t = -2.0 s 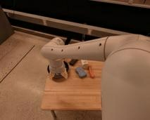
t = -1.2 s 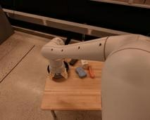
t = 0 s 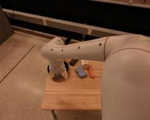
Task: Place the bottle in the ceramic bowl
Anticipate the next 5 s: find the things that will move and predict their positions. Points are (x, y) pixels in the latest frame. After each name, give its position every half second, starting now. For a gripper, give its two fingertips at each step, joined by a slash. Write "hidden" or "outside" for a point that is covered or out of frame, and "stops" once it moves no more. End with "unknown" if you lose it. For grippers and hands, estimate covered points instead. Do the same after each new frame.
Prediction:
robot's right gripper: (52, 79)/(67, 77) (51, 71)/(66, 72) (51, 59)/(66, 63) (63, 53)/(78, 56) (70, 50)/(83, 51) (73, 51)/(85, 53) (74, 51)/(86, 51) (77, 51)/(89, 50) (83, 53)/(95, 51) (80, 53)/(90, 51) (79, 59)/(89, 58)

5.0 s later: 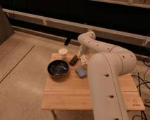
plastic bottle with white label: (83, 60) (83, 60) (83, 60) (83, 60) (83, 57) (83, 47) (80, 35) (73, 35) (67, 43) (62, 48) (59, 51)
robot's right gripper: (79, 59)/(89, 58) (80, 60)/(90, 59) (79, 63)/(89, 61) (80, 65)/(88, 63) (82, 62)/(83, 62) (84, 49)/(85, 49) (81, 37)/(81, 37) (73, 43)/(73, 42) (70, 50)/(71, 49) (61, 53)/(62, 52) (59, 55)/(60, 55)

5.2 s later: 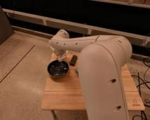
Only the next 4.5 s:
plastic bottle with white label: (58, 52) (59, 56) (58, 59) (58, 59) (58, 62) (58, 64) (57, 67) stops
robot's right gripper: (60, 57)/(61, 57) (60, 61)/(61, 60) (60, 63)/(61, 63) (60, 63)/(61, 63) (60, 66)/(61, 65) (60, 68)/(61, 68) (57, 71)/(62, 68) (54, 73)/(64, 65) (54, 73)/(64, 65) (53, 70)/(63, 61)

